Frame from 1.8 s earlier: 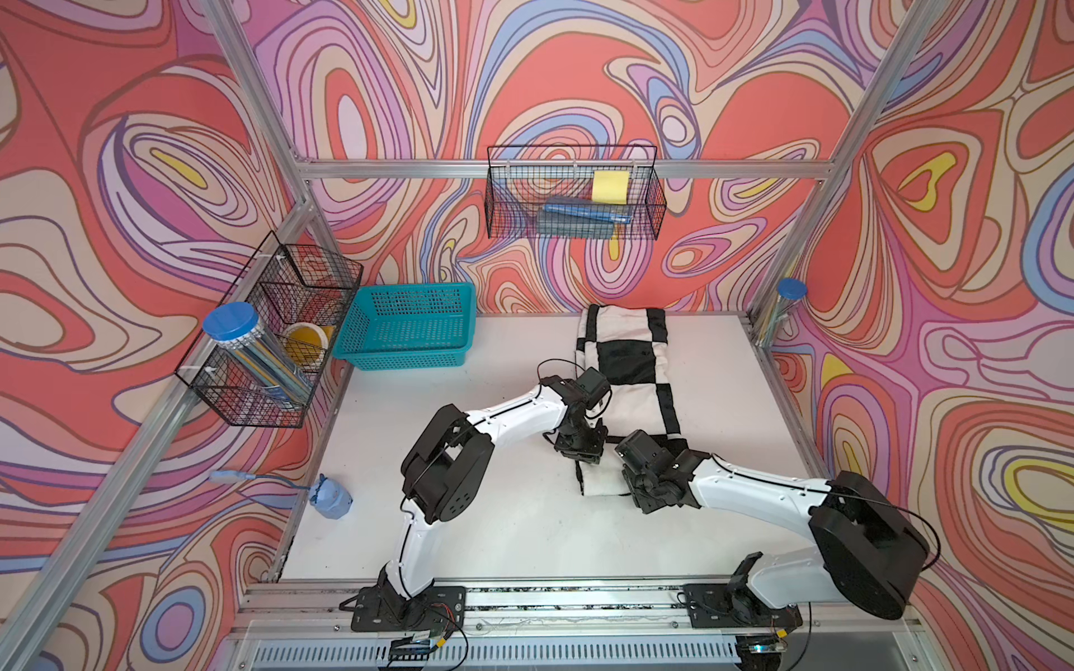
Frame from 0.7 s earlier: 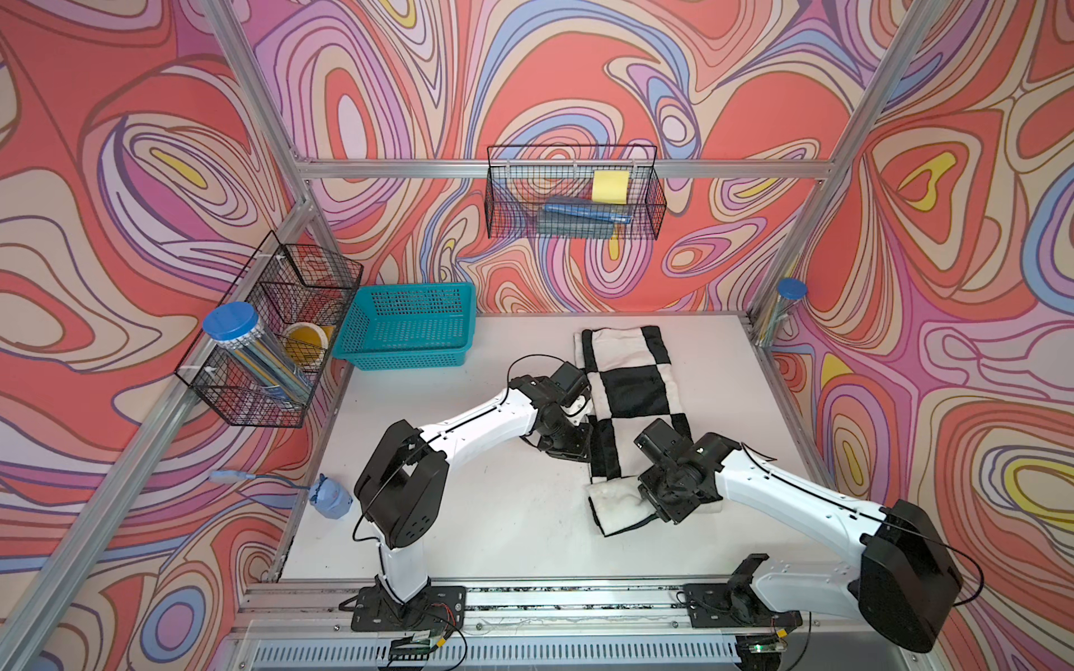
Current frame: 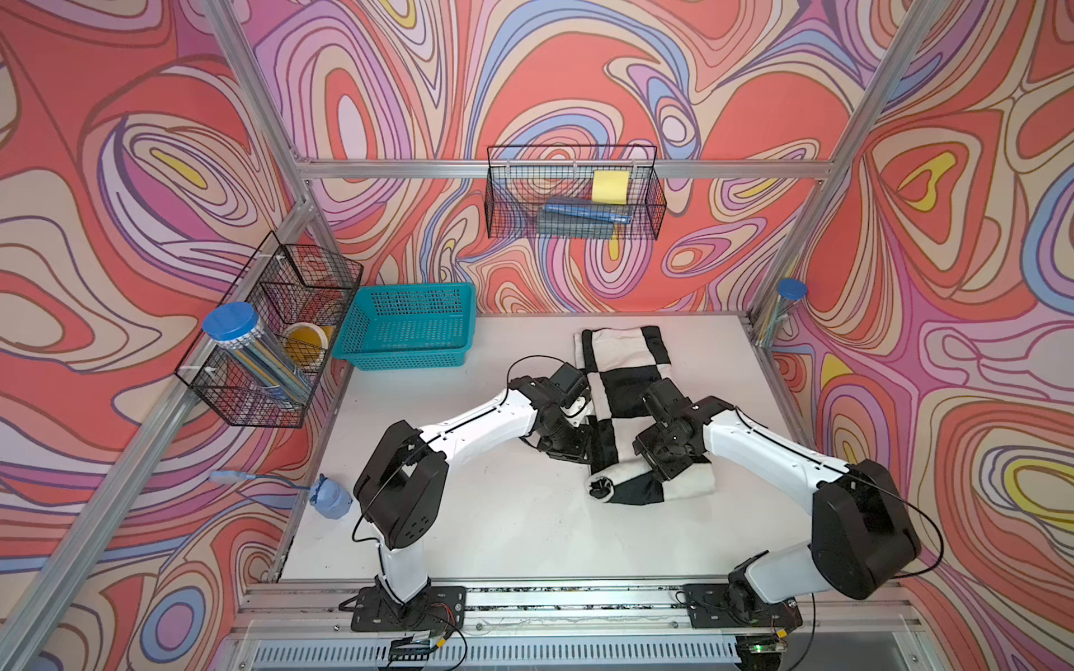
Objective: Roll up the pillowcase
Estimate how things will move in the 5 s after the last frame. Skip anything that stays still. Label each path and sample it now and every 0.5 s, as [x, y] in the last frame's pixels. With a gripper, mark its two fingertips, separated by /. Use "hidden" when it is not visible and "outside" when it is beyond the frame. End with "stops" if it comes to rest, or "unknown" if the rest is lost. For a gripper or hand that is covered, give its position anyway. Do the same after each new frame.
robot's left gripper: [579, 460]/[591, 462] [587, 457]/[598, 459] [601, 444]/[609, 445] [604, 444]/[610, 445] [602, 446]/[608, 447] [599, 447]/[607, 446] [574, 429]/[594, 427] [581, 435]/[601, 434] [579, 434]/[599, 434] [593, 429]/[596, 429] [608, 415]/[608, 415]
robot's right gripper: [639, 454]/[653, 473] [632, 426]/[645, 444] [630, 421]/[643, 439] [646, 401]/[661, 427] [645, 448]/[662, 479] [636, 447]/[643, 463] [650, 474]/[657, 486] [647, 468]/[660, 485] [639, 421]/[654, 440] [624, 401]/[636, 421] [620, 396]/[632, 415]

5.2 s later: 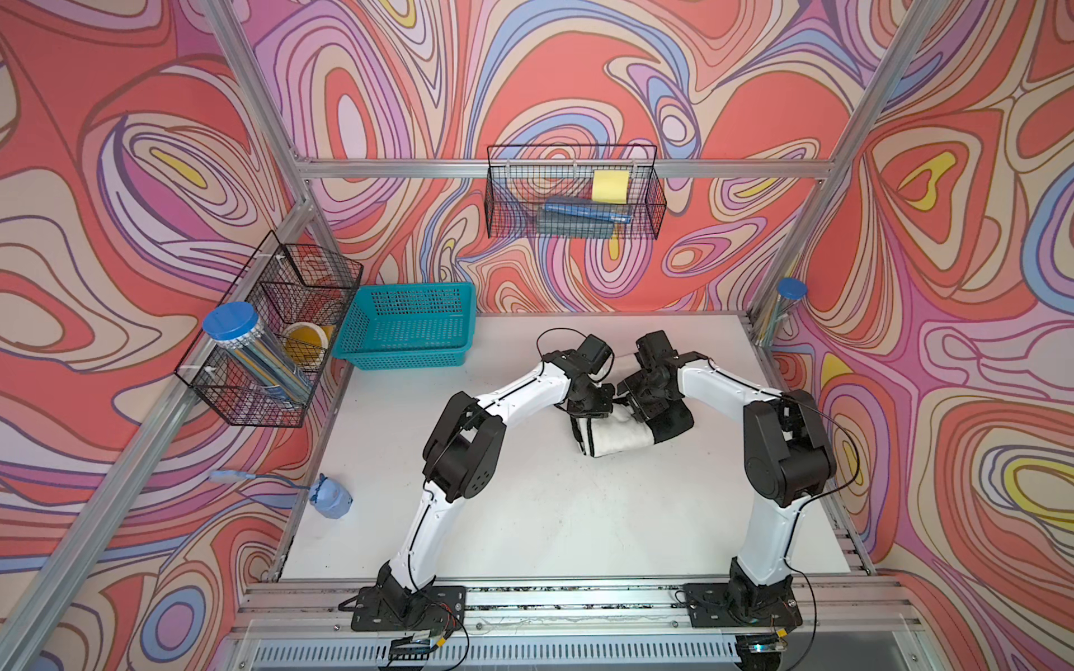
black and white pillowcase: [631, 409] [630, 409] [628, 408] [636, 426] [652, 445] [656, 423] [650, 416] [657, 446] [656, 440] [648, 424] [638, 416]
robot's left gripper: [607, 415]/[607, 415] [605, 414]/[606, 414] [606, 415]/[606, 415] [599, 419]/[607, 418] [591, 421]/[606, 419] [595, 426]/[609, 424] [595, 419]/[608, 417] [631, 415]/[632, 415] [612, 440]/[612, 440] [608, 442]/[608, 442] [590, 451]/[603, 451]
robot's right gripper: [621, 395]/[633, 415] [642, 376]/[658, 404] [632, 420]/[648, 452] [632, 425]/[639, 439] [668, 474]/[681, 490] [665, 415]/[676, 428] [668, 416]/[677, 426] [681, 453]/[691, 464] [679, 444]/[690, 456] [669, 404]/[681, 417] [645, 394]/[661, 411]

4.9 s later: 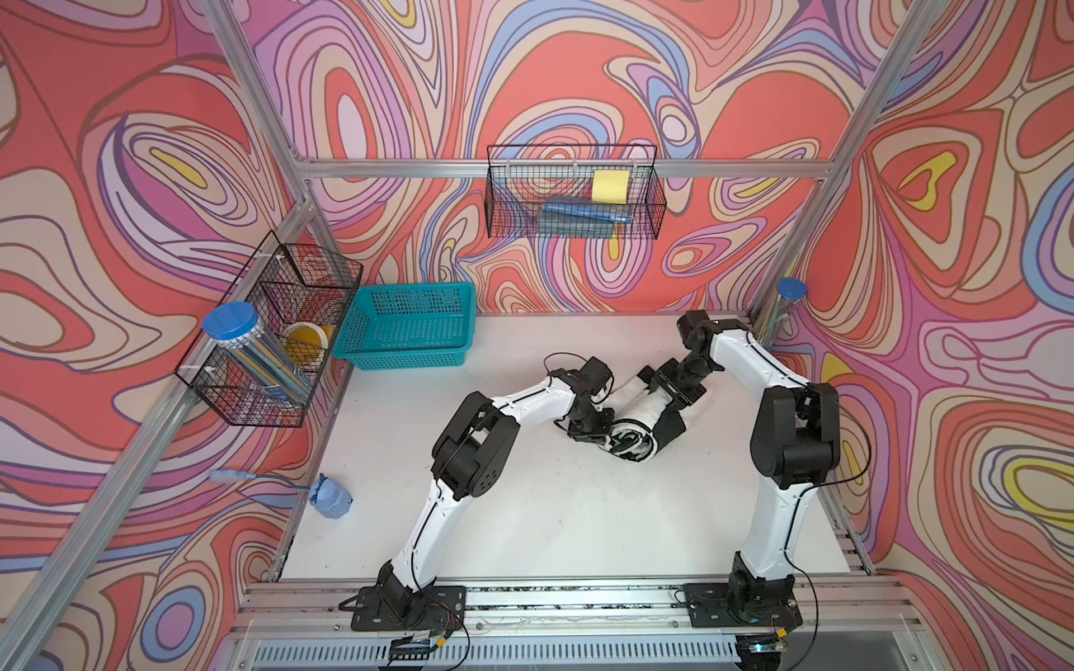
black and white pillowcase: [641, 418] [630, 410] [620, 408] [616, 409] [607, 413] [603, 412] [590, 405] [583, 397] stops
robot's left gripper: [606, 445]/[609, 444] [552, 444]/[570, 443] [611, 383]/[624, 382] [612, 432]/[635, 435] [622, 405]/[642, 408] [604, 417]/[619, 420] [568, 414]/[580, 416] [542, 407]/[554, 407] [544, 409]/[554, 408] [548, 414]/[555, 413] [555, 418]/[562, 417]
robot's right gripper: [651, 395]/[665, 410] [637, 386]/[656, 404] [617, 380]/[639, 397] [616, 380]/[637, 397] [602, 383]/[624, 400] [599, 384]/[620, 402] [586, 372]/[605, 392] [584, 342]/[600, 360] [581, 361]/[589, 370] [579, 347]/[595, 362] [581, 367]/[588, 372]

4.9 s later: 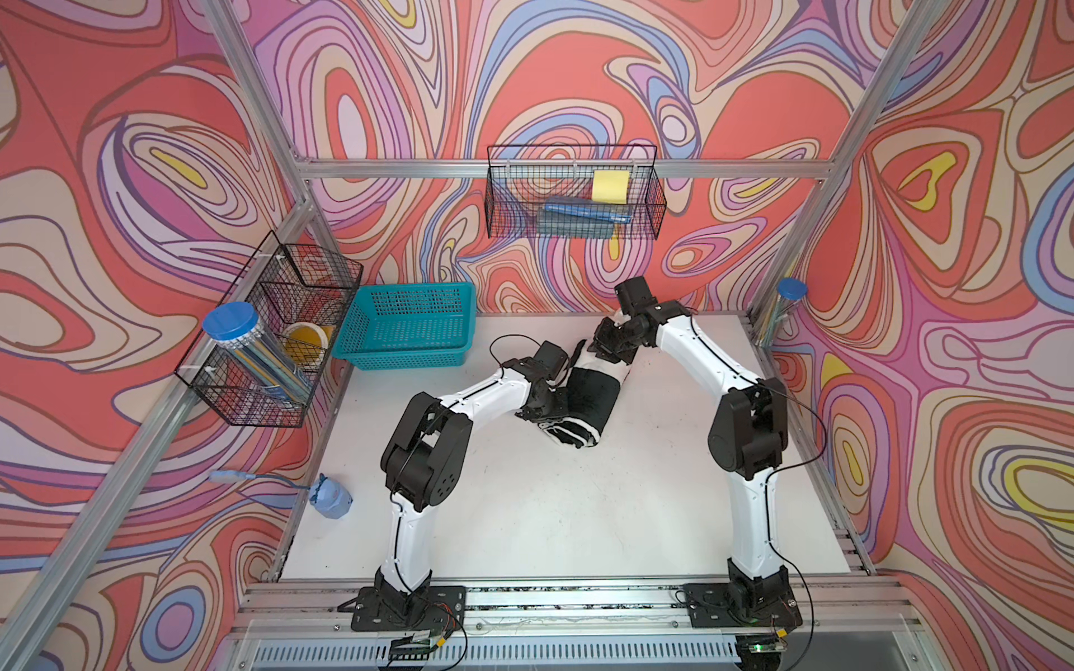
black and white pillowcase: [586, 396] [584, 399] [584, 399] [584, 399] [584, 399] [584, 399] [586, 403] [587, 405] [592, 415] [597, 422] [601, 428]
teal plastic basket: [408, 325] [408, 325] [408, 325] [407, 326] [406, 327] [443, 343] [480, 370] [471, 374] stops
robot's left gripper: [555, 418]/[562, 417] [539, 408]/[563, 404] [473, 327]/[508, 327] [444, 328]/[477, 326] [465, 344]/[486, 341] [499, 356]/[503, 356] [547, 394]/[552, 394] [546, 379]/[570, 379] [581, 409]/[593, 410] [569, 423]/[579, 423] [571, 430]/[576, 430]
robot's right gripper: [589, 350]/[596, 355] [576, 384]/[584, 388] [575, 384]/[582, 389] [574, 384]/[582, 389] [573, 383]/[581, 389] [574, 384]/[582, 390] [575, 389]/[583, 395] [574, 390]/[583, 395] [578, 400]/[587, 405] [581, 409]/[593, 415] [618, 389]/[635, 405]

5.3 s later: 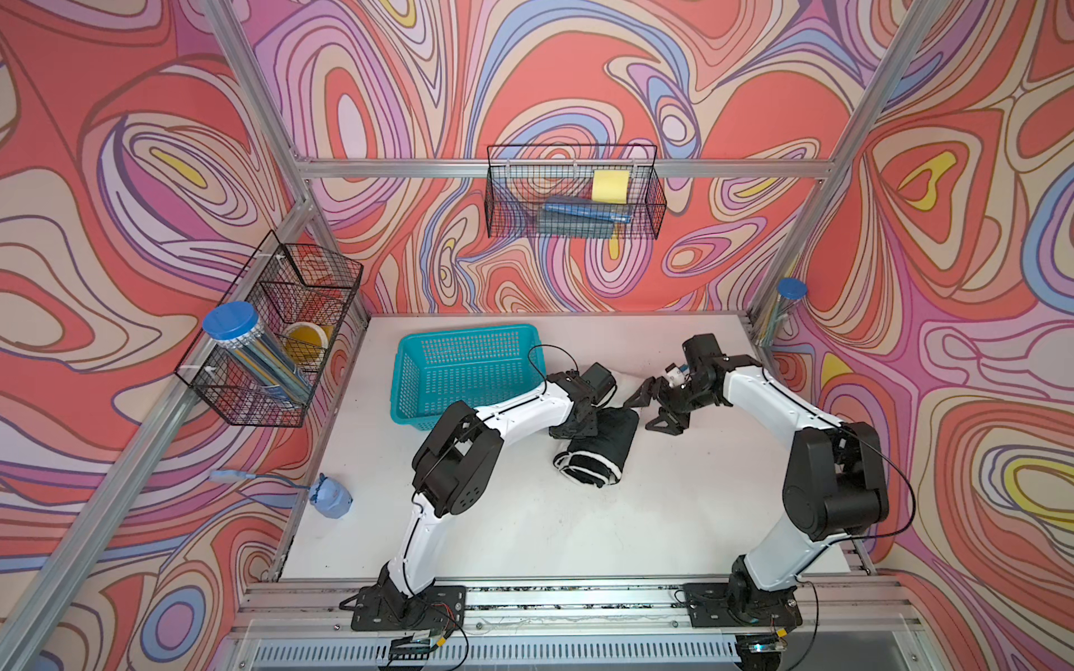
black and white pillowcase: [604, 431] [606, 436] [602, 434] [599, 397] [568, 371] [525, 359] [496, 356] [491, 364] [485, 372] [482, 384] [486, 391]
robot's left gripper: [574, 433]/[577, 433] [579, 441]/[582, 441] [579, 444]/[584, 444] [586, 416]/[591, 415] [545, 345]/[550, 344] [489, 360]/[494, 359] [480, 375]/[484, 374] [466, 372]/[470, 371] [451, 357]/[470, 351] [485, 350]/[495, 347] [483, 373]/[492, 370]
robot's right gripper: [626, 406]/[646, 427] [615, 423]/[634, 445] [591, 431]/[600, 440] [592, 399]/[597, 409] [544, 315]/[546, 325] [484, 327]/[487, 337] [480, 346]/[484, 355] [477, 363]/[485, 373] [478, 373]/[489, 384] [475, 385]/[488, 394] [480, 396]/[496, 407]

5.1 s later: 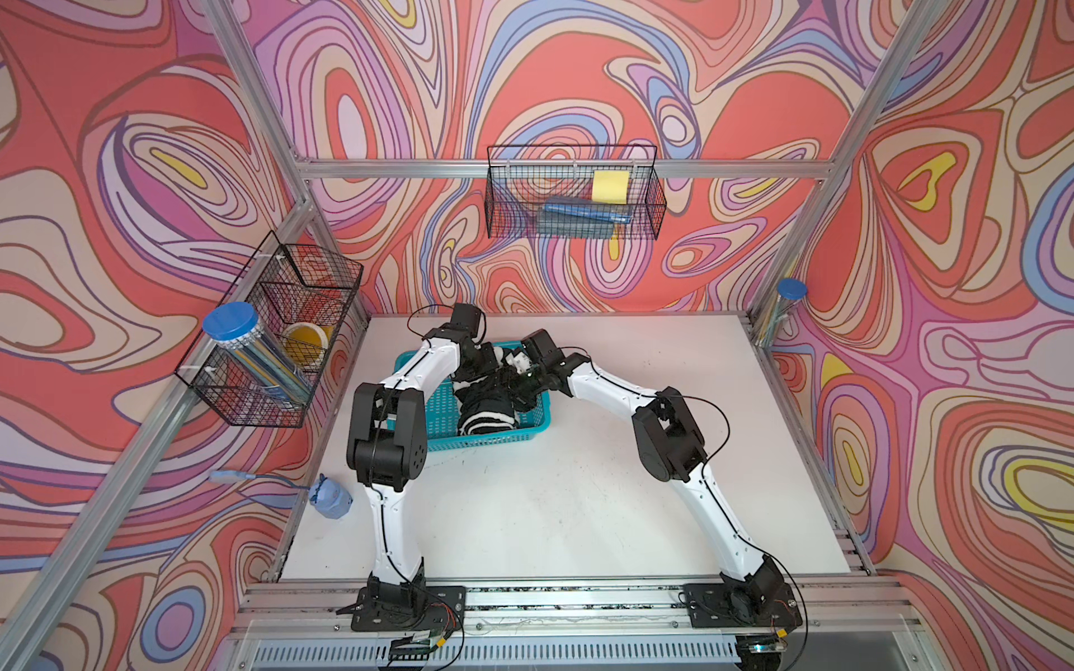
robot's left gripper: [484, 372]/[492, 369] [485, 370]/[493, 367] [484, 369]/[492, 366] [478, 369]/[497, 362] [455, 346]/[490, 331] [458, 341]/[500, 336] [420, 385]/[462, 378] [403, 404]/[443, 399] [407, 394]/[447, 392] [415, 396]/[455, 396] [415, 396]/[455, 396]
robot's right gripper: [481, 395]/[497, 406] [493, 380]/[514, 389] [491, 389]/[491, 389] [492, 415]/[493, 416] [492, 414]/[492, 415] [488, 390]/[506, 396] [628, 315]/[671, 310] [686, 360]/[725, 361] [679, 397]/[714, 401] [673, 387]/[709, 387] [674, 387]/[710, 387]

